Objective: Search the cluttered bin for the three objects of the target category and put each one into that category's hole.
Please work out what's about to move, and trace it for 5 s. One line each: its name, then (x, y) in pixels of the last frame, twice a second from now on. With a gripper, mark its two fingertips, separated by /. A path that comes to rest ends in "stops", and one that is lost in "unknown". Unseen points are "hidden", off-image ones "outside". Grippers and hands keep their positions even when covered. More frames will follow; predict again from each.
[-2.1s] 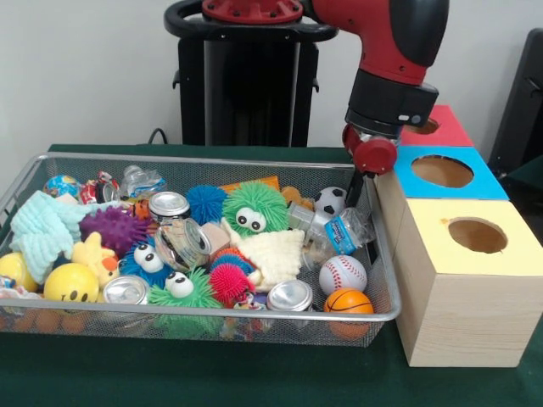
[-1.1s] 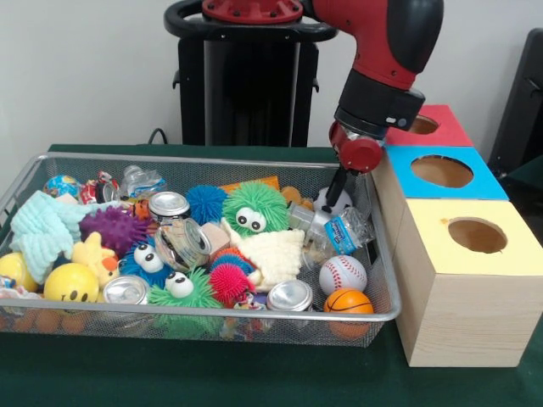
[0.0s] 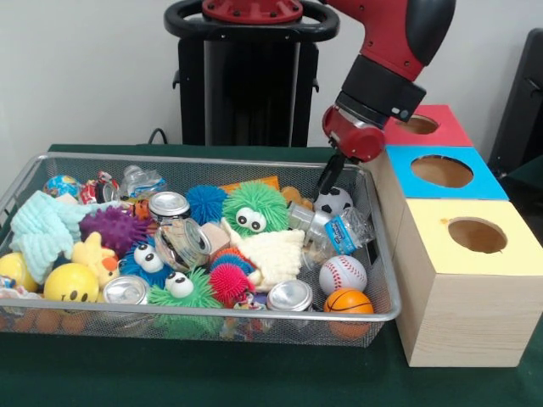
gripper: (316, 184)/(316, 184) (307, 188)/(306, 187) (290, 195)/(274, 181) (295, 199)/(278, 183) (286, 186)/(268, 169) (302, 185)/(278, 173) (342, 178)/(316, 173) (365, 165)/(338, 163) (370, 182)/(342, 183) (374, 196)/(346, 199) (375, 198)/(347, 202)

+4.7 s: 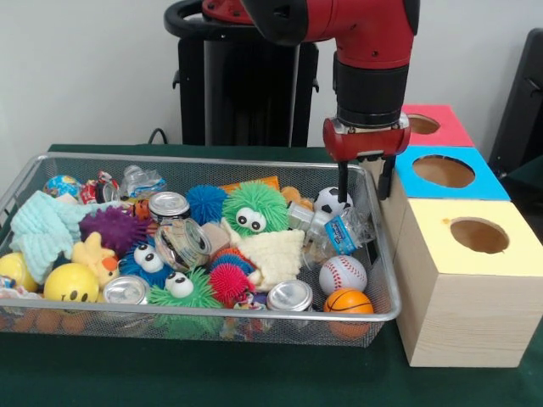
gripper: (375, 197)/(347, 201) (374, 199)/(347, 204) (372, 208)/(346, 213) (372, 208)/(346, 214) (372, 209)/(346, 215) (371, 210)/(344, 218) (371, 210)/(344, 219) (372, 210)/(345, 219) (370, 208)/(342, 218) (355, 209)/(328, 219) (355, 208)/(329, 219)

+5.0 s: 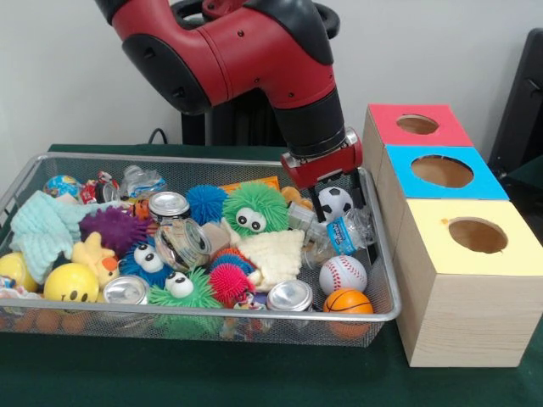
clear plastic bottle with blue label: (338, 238) (338, 238) (338, 238) (338, 238) (338, 238) (339, 240) (334, 240) (329, 239) (327, 238) (322, 224) (309, 200)
gripper: (355, 208)/(329, 219) (362, 207)/(336, 218) (363, 203)/(337, 214) (359, 204)/(332, 215) (358, 208)/(331, 219) (365, 214)/(338, 225) (367, 220)/(339, 231) (354, 227)/(354, 227) (354, 227)/(354, 227) (352, 219)/(352, 219) (335, 183)/(335, 183)

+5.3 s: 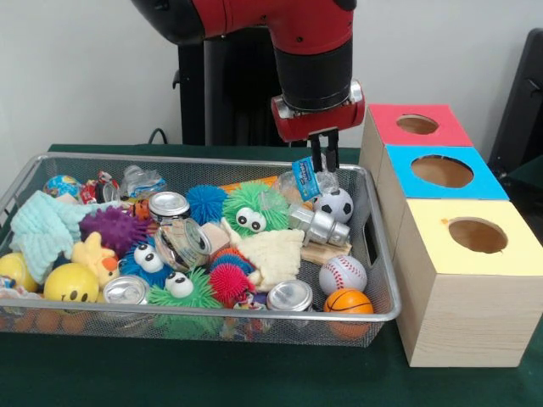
clear plastic bottle with blue label: (300, 185) (301, 181) (330, 165) (356, 146) (372, 135) (378, 126) (376, 119) (375, 115) (374, 111) (368, 109) (373, 117)
gripper: (326, 172)/(326, 172) (326, 165)/(326, 165) (357, 146)/(357, 146) (386, 123)/(386, 123) (403, 113)/(403, 113) (410, 106)/(410, 106) (405, 100)/(405, 100) (404, 98)/(404, 98) (405, 95)/(405, 95) (398, 94)/(398, 94) (396, 101)/(396, 101)

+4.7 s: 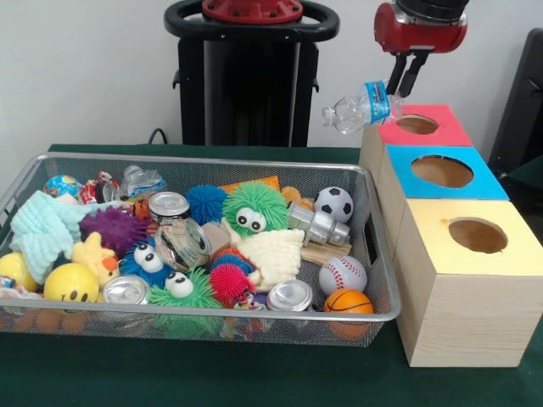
clear plastic bottle with blue label: (365, 108) (378, 123) (391, 131) (392, 135) (384, 137) (385, 137) (405, 136) (423, 135) (427, 135) (421, 141) (423, 151)
gripper: (393, 94)/(393, 94) (404, 109)/(404, 109) (423, 125)/(423, 125) (426, 131)/(426, 131) (416, 132)/(416, 132) (416, 134)/(416, 134) (434, 134)/(434, 134) (459, 128)/(459, 128) (464, 131)/(464, 131) (453, 135)/(453, 135) (466, 146)/(439, 137)

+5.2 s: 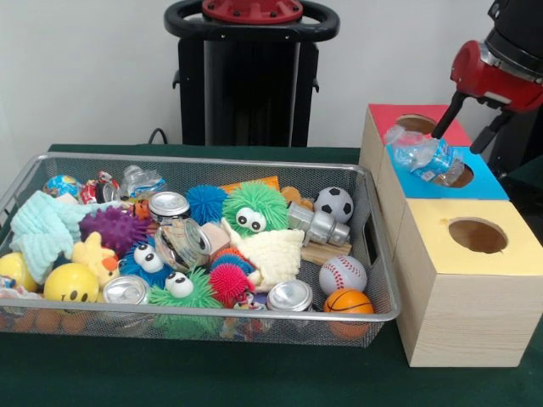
gripper: (464, 147)/(437, 137) (462, 145)/(435, 135) (463, 144)/(435, 135) (427, 160)/(395, 151) (331, 184)/(297, 175) (293, 181)/(261, 175) (305, 172)/(275, 170) (286, 165)/(255, 168) (258, 162)/(227, 168) (234, 147)/(199, 152) (197, 144)/(161, 148)

